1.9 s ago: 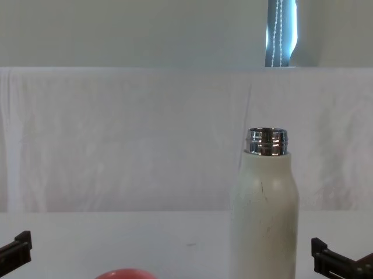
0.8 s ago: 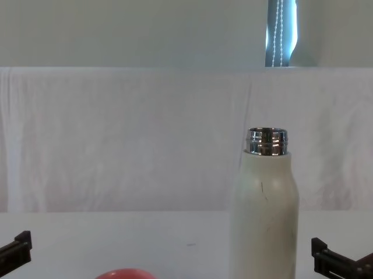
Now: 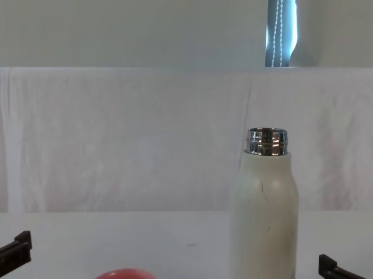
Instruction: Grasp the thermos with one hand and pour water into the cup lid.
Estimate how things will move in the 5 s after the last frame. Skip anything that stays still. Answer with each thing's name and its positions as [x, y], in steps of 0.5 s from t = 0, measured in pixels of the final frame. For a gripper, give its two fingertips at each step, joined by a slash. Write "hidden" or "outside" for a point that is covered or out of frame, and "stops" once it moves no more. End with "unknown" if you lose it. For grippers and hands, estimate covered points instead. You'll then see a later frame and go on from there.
robot's right gripper: [322, 249]/outside [310, 249]/[370, 239] [292, 250]/[352, 238] [269, 253]/[329, 240] [248, 251]/[306, 238] [243, 242]/[300, 229] [237, 237]/[292, 226] [230, 233]/[285, 223] [231, 233]/[284, 223] [232, 233]/[284, 223] [230, 232]/[282, 221]

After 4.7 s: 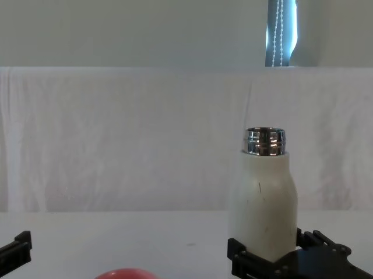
white thermos with steel neck: [263, 224] [260, 214] [257, 205] [257, 192] [258, 179] [252, 171] [244, 175] [231, 188] [227, 205] [221, 216] [222, 215]
robot's right gripper: [232, 233]/[284, 223] [226, 227]/[278, 214] [224, 209]/[276, 191] [223, 208]/[273, 179] [233, 186]/[282, 150] [226, 189]/[271, 145] [219, 199]/[260, 147] [214, 218]/[247, 158] [215, 240]/[239, 175] [213, 251]/[231, 184] [208, 256]/[223, 190]

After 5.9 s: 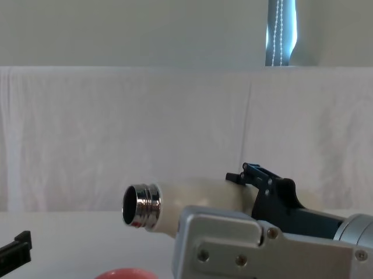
robot's right gripper: [214, 244]/[225, 181] [215, 242]/[224, 178] [214, 249]/[221, 184] [216, 252]/[222, 188] [218, 252]/[222, 188] [221, 249]/[223, 185] [221, 248]/[222, 184] [221, 245]/[222, 181] [220, 243]/[220, 179] stops

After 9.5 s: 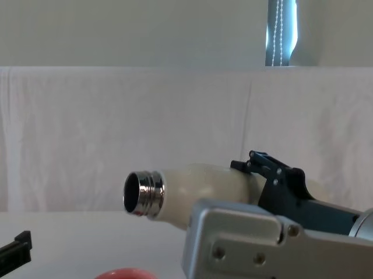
white thermos with steel neck: [226, 200] [230, 187] [242, 172] [255, 160] [271, 164] [284, 179] [274, 201] [257, 213] [248, 213] [252, 217] [257, 222]
robot's right gripper: [216, 234]/[229, 169] [216, 217]/[239, 155] [218, 197]/[251, 139] [227, 178]/[273, 133] [239, 170]/[290, 139] [253, 181]/[304, 161] [245, 205]/[296, 190] [226, 218]/[278, 203] [218, 217]/[270, 204] [220, 223]/[271, 209] [228, 229]/[278, 215]

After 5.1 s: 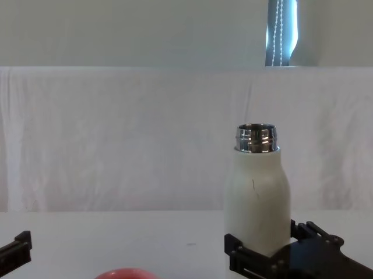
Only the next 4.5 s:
robot's right gripper: [229, 229]/[279, 215] [229, 230]/[279, 216] [228, 231]/[280, 216] [232, 233]/[285, 219] [240, 235]/[294, 221] [252, 240]/[307, 223] [273, 245]/[329, 229] [288, 250]/[345, 233] stops

